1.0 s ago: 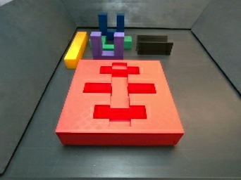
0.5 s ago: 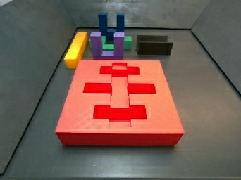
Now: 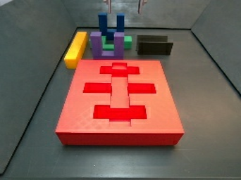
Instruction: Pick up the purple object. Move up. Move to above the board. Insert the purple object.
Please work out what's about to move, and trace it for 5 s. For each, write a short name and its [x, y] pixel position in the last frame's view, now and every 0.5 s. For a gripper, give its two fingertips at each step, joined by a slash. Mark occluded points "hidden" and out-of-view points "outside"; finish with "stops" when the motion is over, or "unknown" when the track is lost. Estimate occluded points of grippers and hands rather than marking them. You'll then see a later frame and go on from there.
purple U-shaped block: [108, 47] [108, 47] [108, 47] [109, 46] [110, 46] [111, 45] [111, 45] [110, 43] [108, 26] [106, 0] hidden
gripper: [138, 12]/[110, 12] [139, 27]/[111, 26] [138, 32]/[110, 30] [135, 42]/[109, 40] [130, 43]/[114, 42] [127, 42]/[116, 41] [129, 41]/[117, 40] [127, 40]/[115, 40] [128, 25]/[115, 24] outside outside

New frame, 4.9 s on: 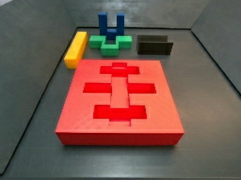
purple U-shaped block: hidden hidden [97, 0] [99, 13] [102, 40] [105, 66] [114, 79] [122, 87] [125, 92] [125, 94] [120, 97]
gripper: outside outside outside outside [138, 28]/[113, 29] [141, 56]/[116, 57] [147, 75]/[122, 76] [156, 78]/[132, 79] [158, 83]/[135, 83] [157, 87]/[134, 87] [149, 90]/[127, 90]

